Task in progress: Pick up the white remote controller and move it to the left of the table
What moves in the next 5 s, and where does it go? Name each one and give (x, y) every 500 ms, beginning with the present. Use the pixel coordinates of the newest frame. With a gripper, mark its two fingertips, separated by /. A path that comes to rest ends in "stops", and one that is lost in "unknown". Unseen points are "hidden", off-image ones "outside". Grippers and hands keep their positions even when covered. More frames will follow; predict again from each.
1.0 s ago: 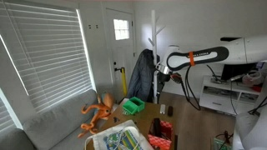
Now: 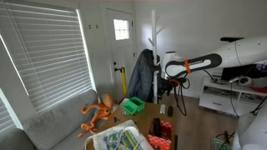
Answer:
white remote controller: (163, 109) (163, 109) (163, 109) (163, 109) (163, 109) (163, 109) (163, 109) (161, 105) (158, 101) (150, 98) (130, 96)
gripper: (167, 96)/(160, 99) (172, 102)/(163, 105) (169, 103)/(159, 105) (167, 108)/(157, 109) (167, 110)/(159, 110) (166, 110)/(158, 110) (166, 112)/(159, 112) (164, 110)/(160, 110) (158, 99)/(153, 100) (158, 99)/(153, 100) (138, 97)/(133, 98)

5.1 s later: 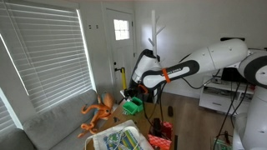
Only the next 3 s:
white remote controller: (125, 95) (105, 110) (110, 113) (115, 115) (114, 119) (113, 122) (114, 123)
gripper: (130, 98)/(126, 99) (110, 111)/(106, 113) (116, 119)/(113, 122) (121, 114)/(118, 117) (119, 118)/(117, 122) (119, 121)/(116, 125) (120, 119)/(116, 125)

